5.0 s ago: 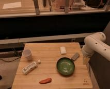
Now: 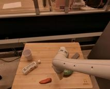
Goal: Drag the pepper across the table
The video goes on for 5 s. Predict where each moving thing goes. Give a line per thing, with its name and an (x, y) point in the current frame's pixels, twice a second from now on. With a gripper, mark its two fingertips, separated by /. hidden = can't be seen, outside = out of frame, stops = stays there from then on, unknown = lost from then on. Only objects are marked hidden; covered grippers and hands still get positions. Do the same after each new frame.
red pepper: (46, 81) (46, 81) (46, 81) (46, 81) (46, 81) (46, 81) (45, 81) (44, 81) (42, 80) (39, 78) (39, 78)
robot's right gripper: (61, 79)/(53, 68) (60, 81)/(51, 70) (60, 82)/(50, 72) (59, 82)/(50, 73) (59, 82)/(49, 74) (58, 82)/(48, 74) (55, 81)/(48, 76) (50, 78)/(48, 77) (49, 76)/(49, 75) (48, 74)/(47, 74) (48, 74)/(47, 73)

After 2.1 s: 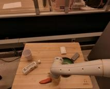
red pepper: (46, 81) (46, 81) (45, 81) (43, 81) (41, 79) (39, 78) stops
robot's right gripper: (59, 82)/(49, 74) (58, 82)/(48, 74) (54, 81)/(48, 76) (49, 78)/(48, 77) (49, 76)/(48, 75) (48, 74)/(47, 73) (48, 74)/(47, 73) (47, 74)/(47, 74) (46, 74)/(46, 74) stops

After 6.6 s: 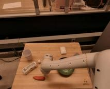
robot's right gripper: (45, 74)/(43, 73) (49, 76)/(41, 71) (50, 75)/(39, 70) (51, 76)/(40, 70) (50, 77)/(40, 70) (50, 77)/(40, 70) (49, 78)/(40, 71) (48, 80)/(39, 71) (48, 81)/(40, 71) (47, 81)/(39, 72) (44, 80)/(39, 74)

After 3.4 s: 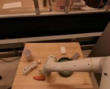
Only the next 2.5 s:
robot's right gripper: (48, 80)/(39, 71) (48, 81)/(40, 71) (47, 81)/(39, 71) (44, 80)/(39, 73) (42, 77)/(41, 76) (42, 77)/(42, 76)

